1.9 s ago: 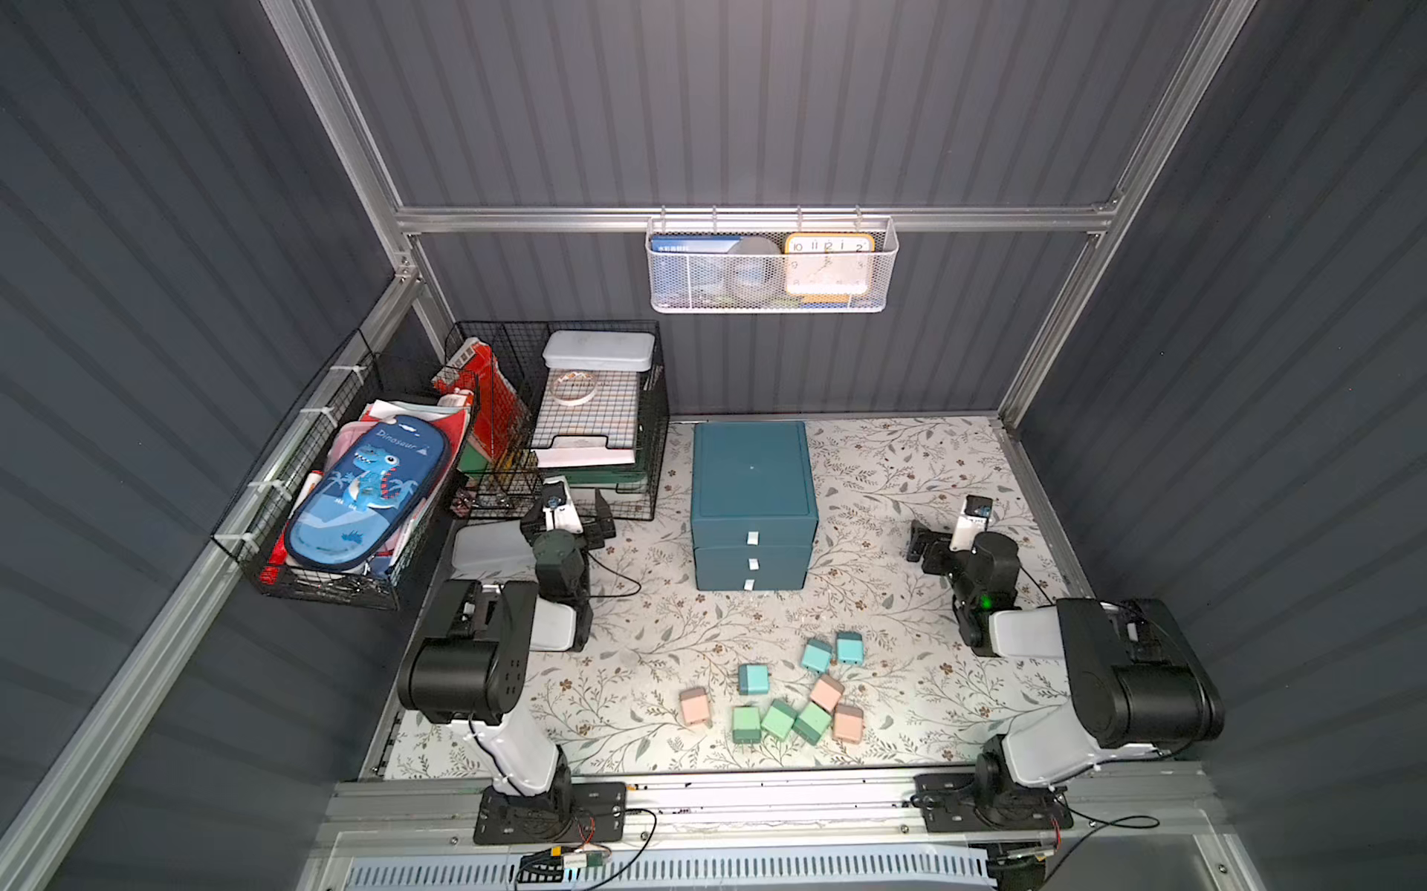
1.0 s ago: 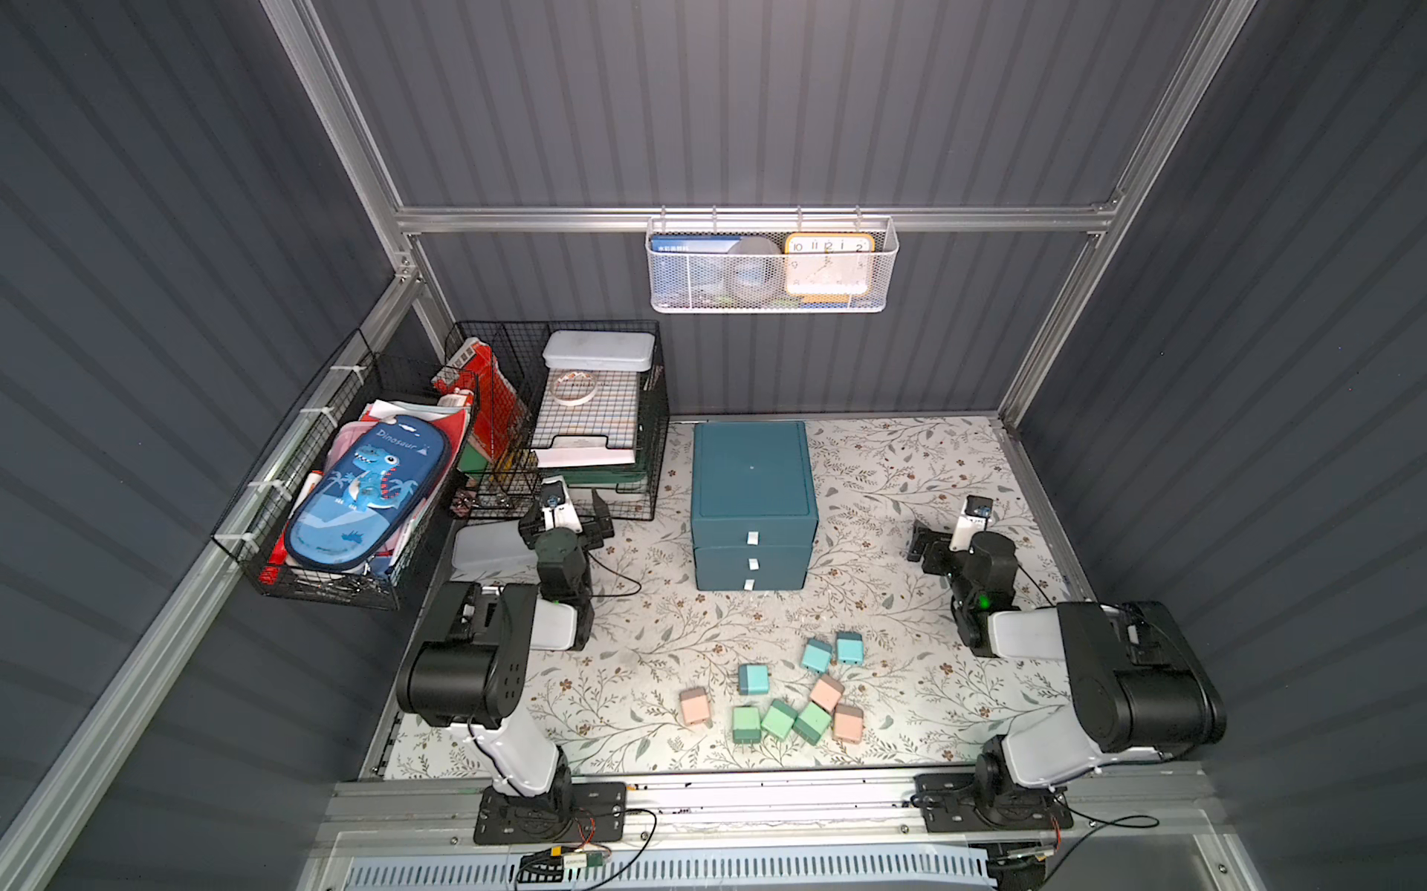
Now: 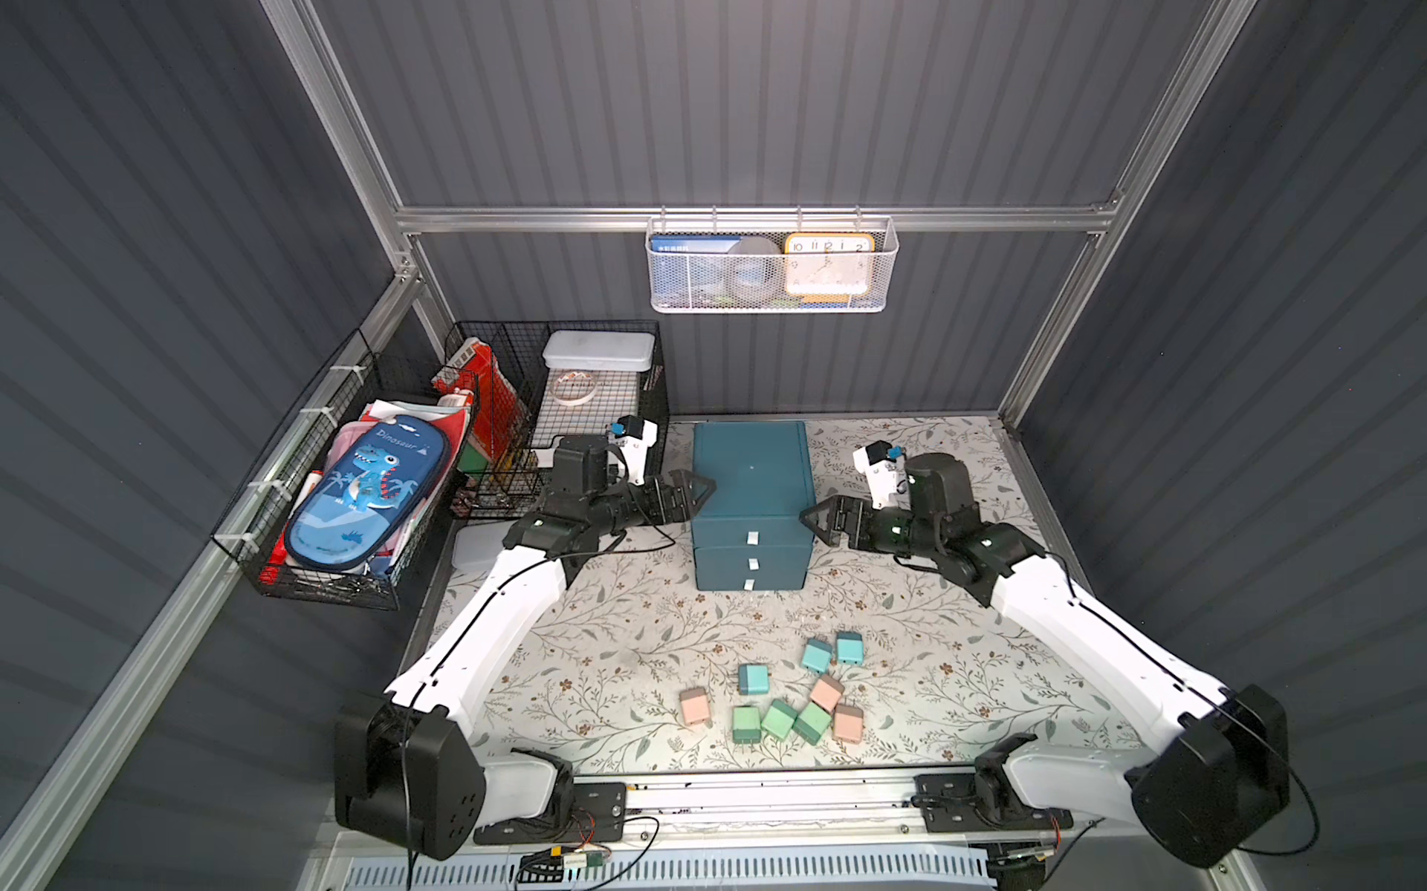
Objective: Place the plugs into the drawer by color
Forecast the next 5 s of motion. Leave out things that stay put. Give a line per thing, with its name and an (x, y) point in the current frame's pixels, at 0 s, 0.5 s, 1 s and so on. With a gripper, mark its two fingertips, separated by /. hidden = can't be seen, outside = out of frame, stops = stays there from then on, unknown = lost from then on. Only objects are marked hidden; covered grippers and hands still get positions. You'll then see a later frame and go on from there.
teal three-drawer cabinet: (754, 503) (749, 497) (747, 486) (747, 474) (747, 468) (747, 468) (747, 468) (749, 468) (756, 470) stops
left gripper: (711, 495)/(711, 481) (721, 505)/(720, 491) (724, 494)/(722, 480) (723, 472)/(722, 459) stops
right gripper: (807, 526)/(803, 512) (792, 492)/(788, 482) (800, 470)/(795, 459) (819, 452)/(813, 438) (814, 467)/(806, 451) (786, 494)/(779, 478) (777, 491)/(772, 483) (787, 505)/(783, 499) (806, 531)/(801, 524) (816, 540)/(811, 533) (844, 492)/(841, 481)

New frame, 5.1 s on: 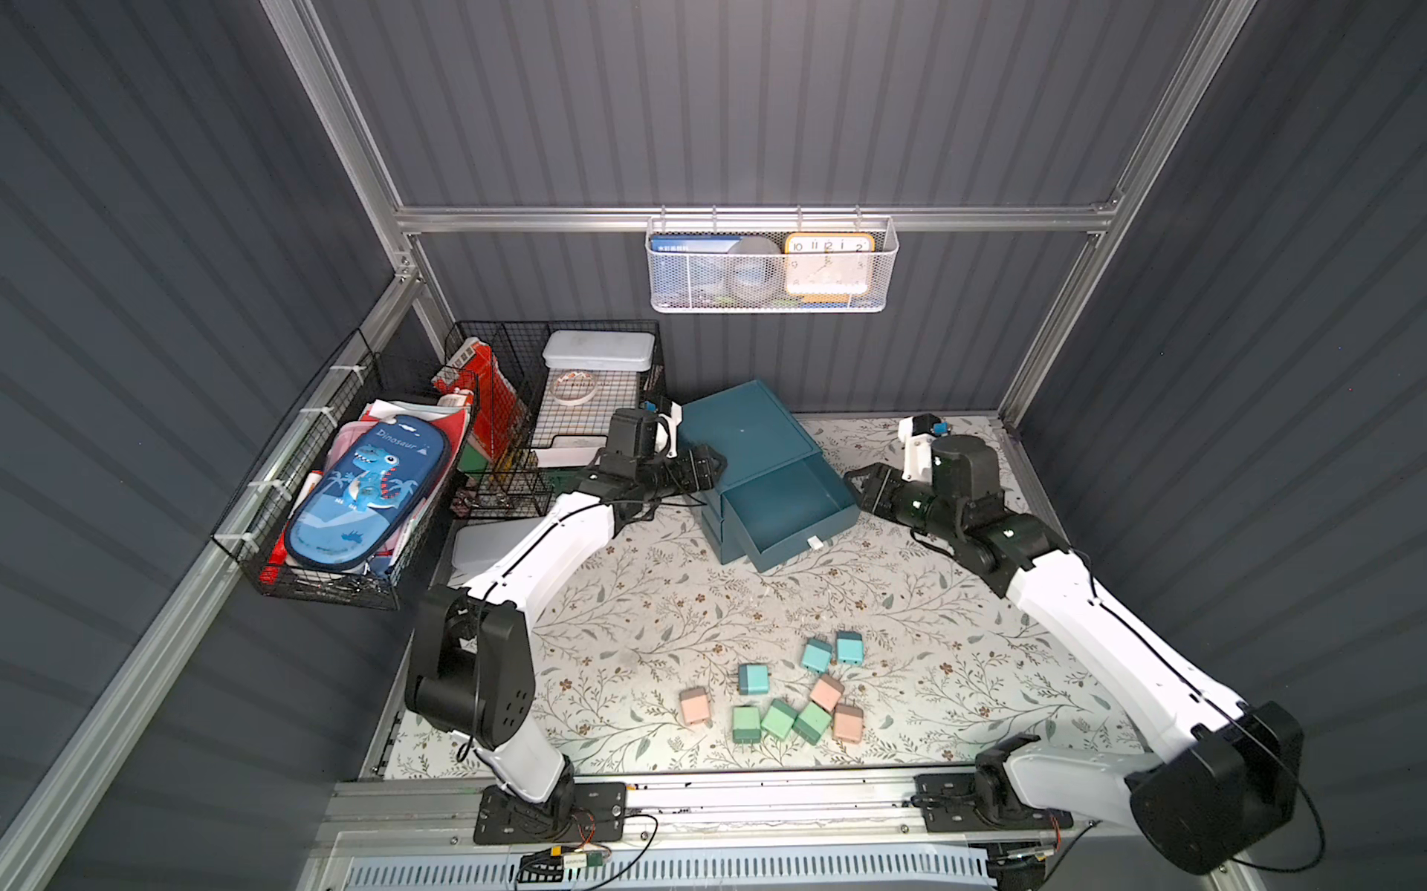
left gripper: (725, 470)/(722, 457) (725, 470)/(722, 457) (727, 461)/(725, 448) (727, 472)/(725, 459) (739, 466)/(737, 452) (746, 448)/(743, 434) (745, 438)/(741, 425) (729, 437)/(724, 424) (727, 448)/(722, 435) stops
right gripper: (847, 486)/(845, 474) (841, 486)/(838, 477) (843, 495)/(841, 486) (822, 459)/(818, 450) (813, 449)/(808, 440) (819, 451)/(816, 441) (855, 494)/(849, 478) (876, 617)/(874, 588) (844, 650)/(848, 616) (839, 660)/(841, 626) (841, 660)/(843, 629)

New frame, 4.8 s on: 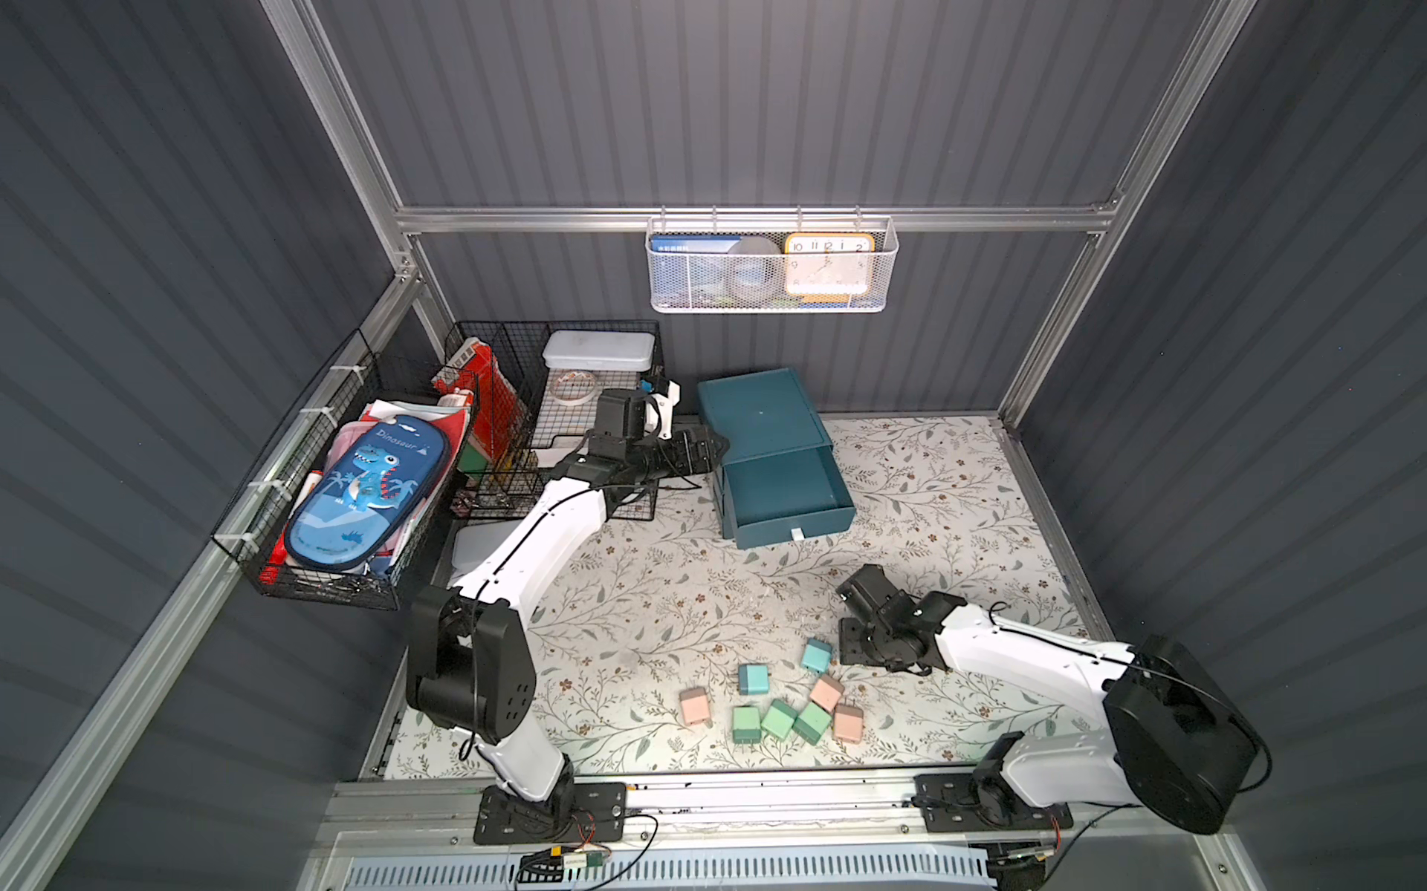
right gripper: (841, 662)/(843, 626) (841, 657)/(843, 633) (837, 588)/(837, 563) (832, 519)/(831, 493) (812, 502)/(808, 477) (806, 501)/(801, 477) (805, 503)/(799, 477) (803, 492)/(795, 459) (856, 532)/(850, 491) (844, 642)/(844, 603) (814, 667)/(816, 629)

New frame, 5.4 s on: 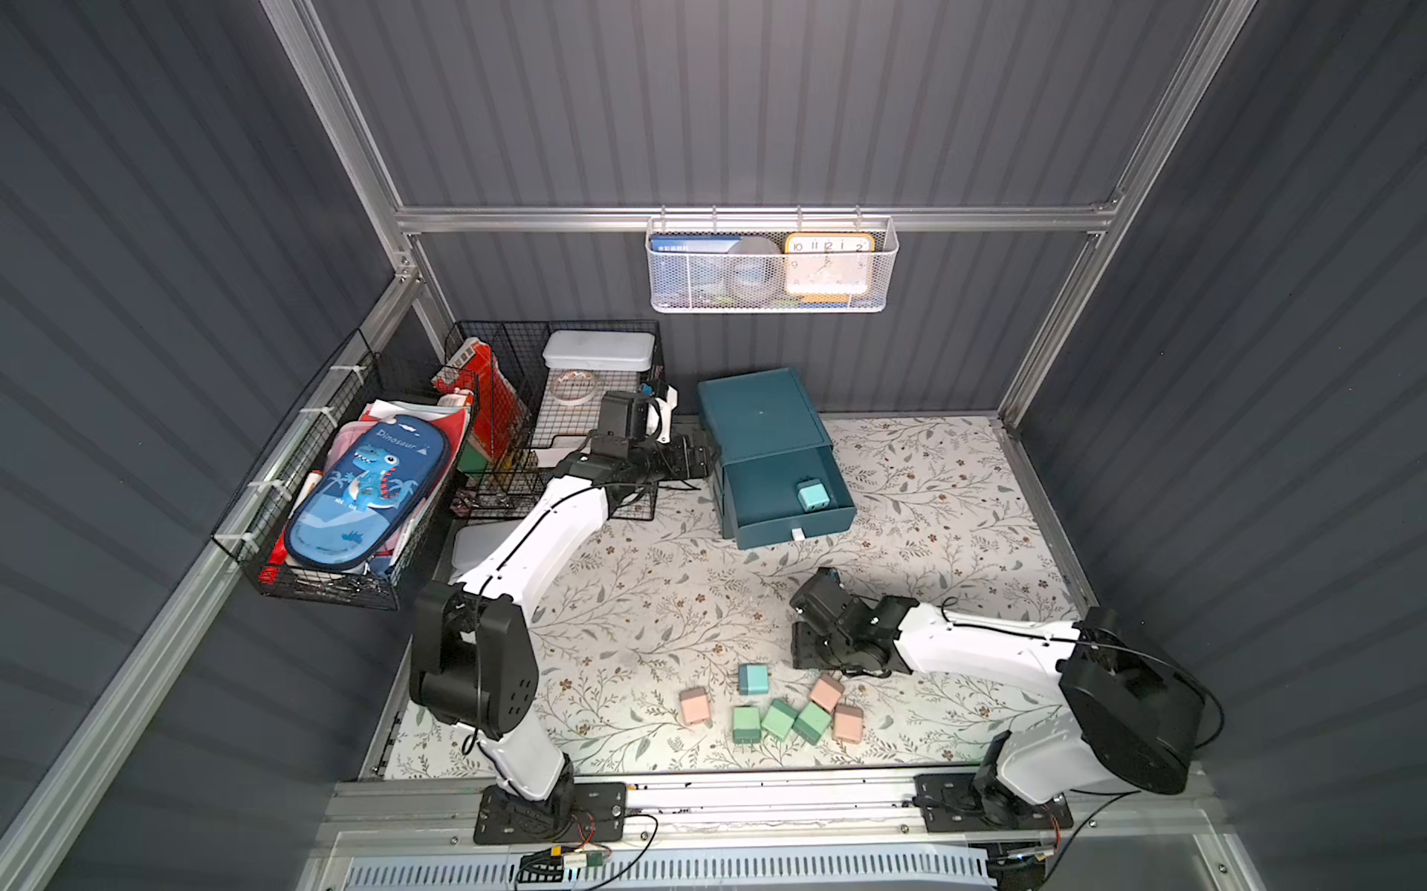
right gripper: (796, 666)/(798, 628) (797, 669)/(800, 638) (821, 662)/(824, 635) (837, 592)/(833, 564) (795, 520)/(788, 491) (775, 510)/(768, 482) (776, 509)/(767, 478) (787, 528)/(771, 495) (793, 616)/(769, 587) (775, 702)/(745, 678) (771, 705)/(742, 681)

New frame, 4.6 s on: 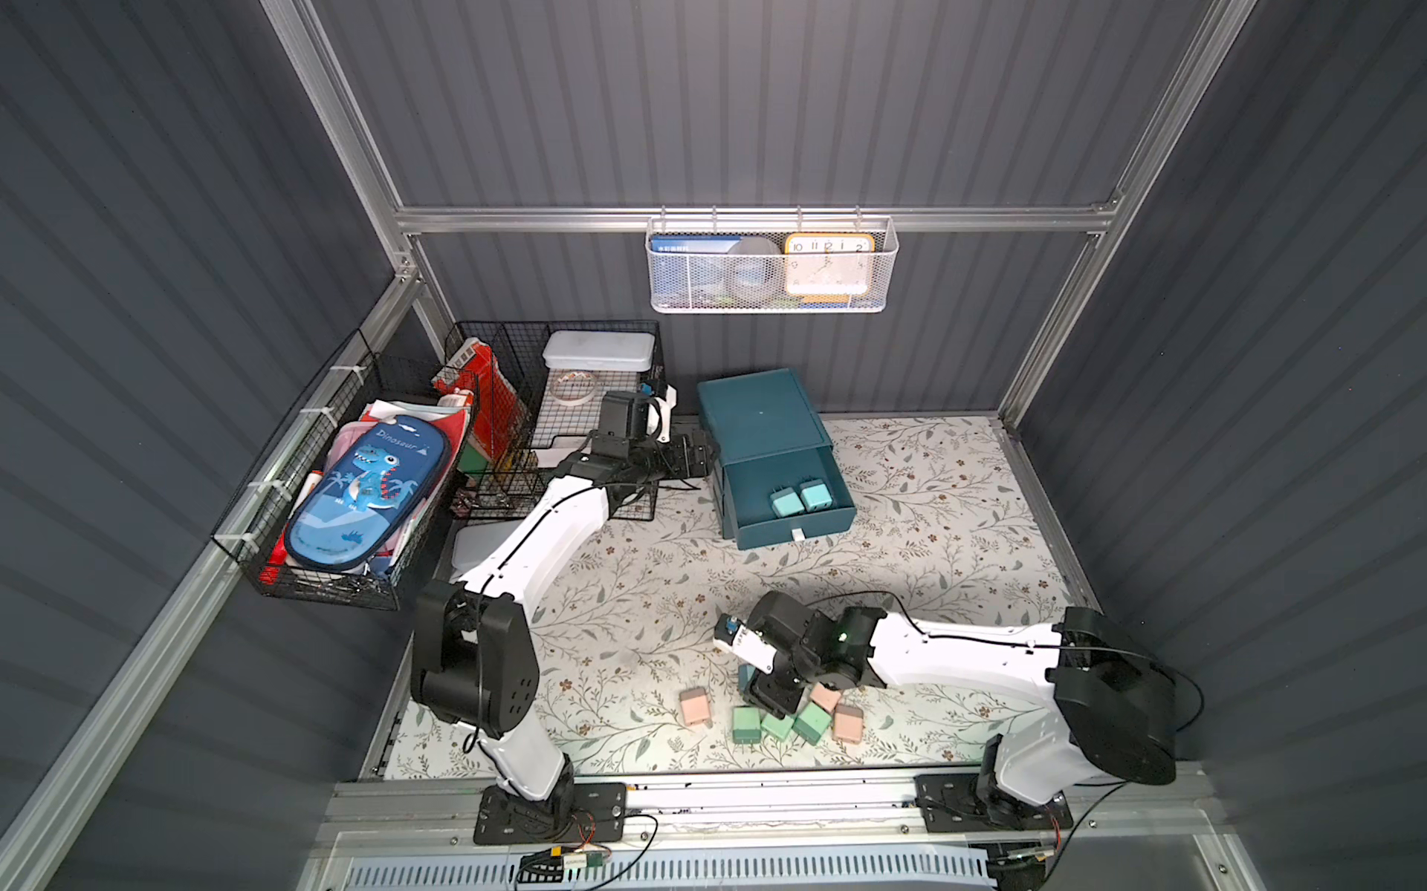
light blue plug: (754, 677) hidden hidden hidden hidden hidden hidden hidden (751, 503) stops
left gripper: (718, 461)/(716, 448) (718, 461)/(716, 448) (718, 461)/(716, 448) (718, 461)/(716, 448) (718, 461)/(716, 448) (718, 461)/(716, 448) (718, 461)/(716, 448) (718, 461)/(716, 448) (713, 439)/(711, 425) (718, 423)/(713, 410) (722, 430)/(720, 417)
right gripper: (774, 708)/(742, 684) (771, 704)/(742, 681) (770, 696)/(745, 675) (771, 688)/(748, 668) (766, 637)/(749, 614) (759, 576)/(748, 550) (751, 515)/(747, 486) (747, 517)/(742, 486) (747, 503)/(740, 468) (774, 510)/(767, 470) (821, 577)/(803, 548)

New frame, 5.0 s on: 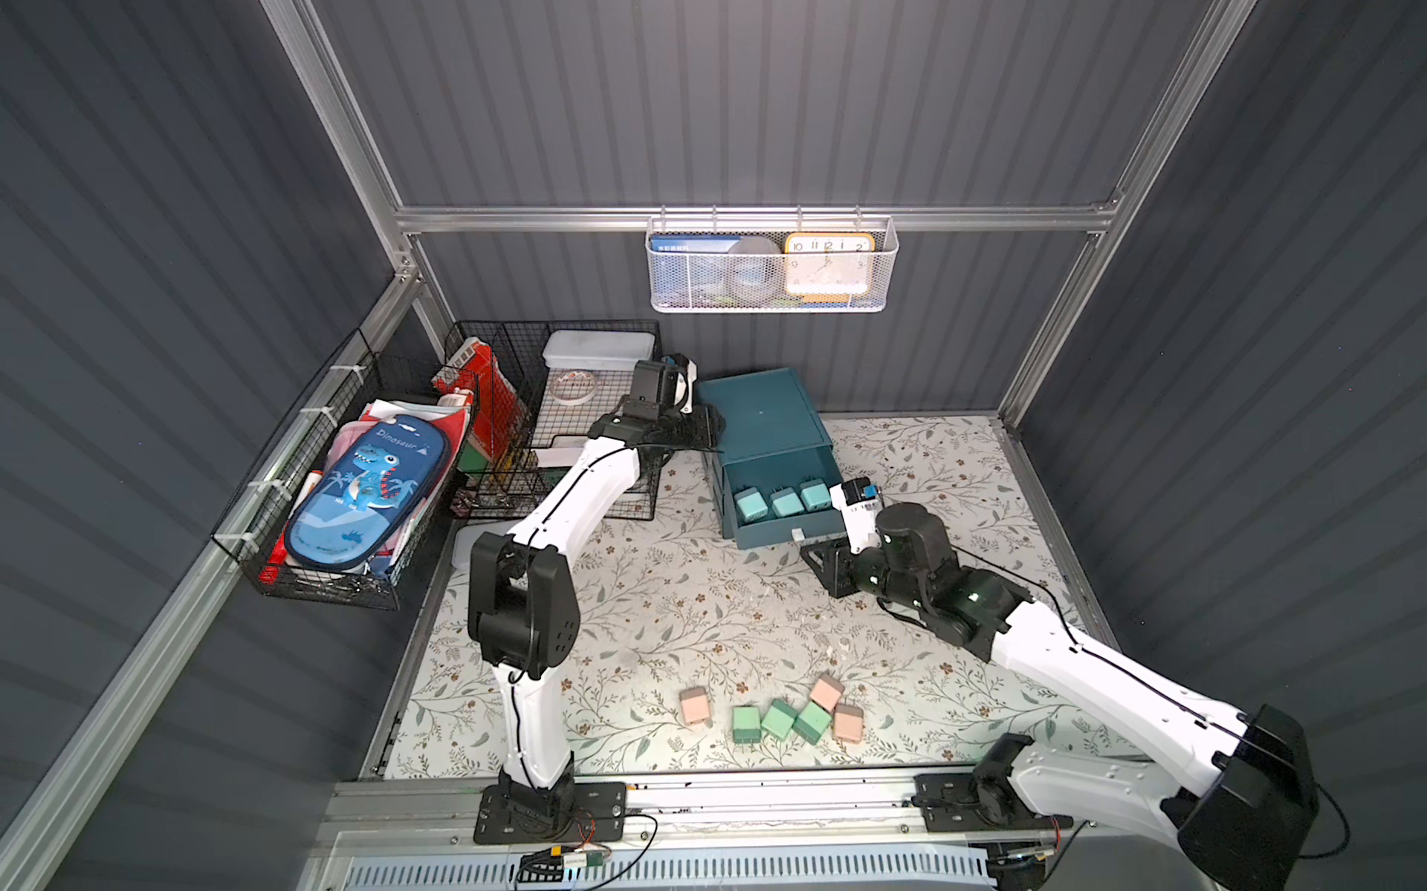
right gripper: (821, 577)/(803, 548) (805, 572)/(790, 546) (792, 557)/(779, 532) (778, 531)/(768, 505) (765, 504)/(758, 477) (770, 499)/(763, 474) (784, 506)/(775, 483) (794, 511)/(783, 492) (783, 506)/(777, 492) (781, 505)/(776, 495) (787, 527)/(781, 518)

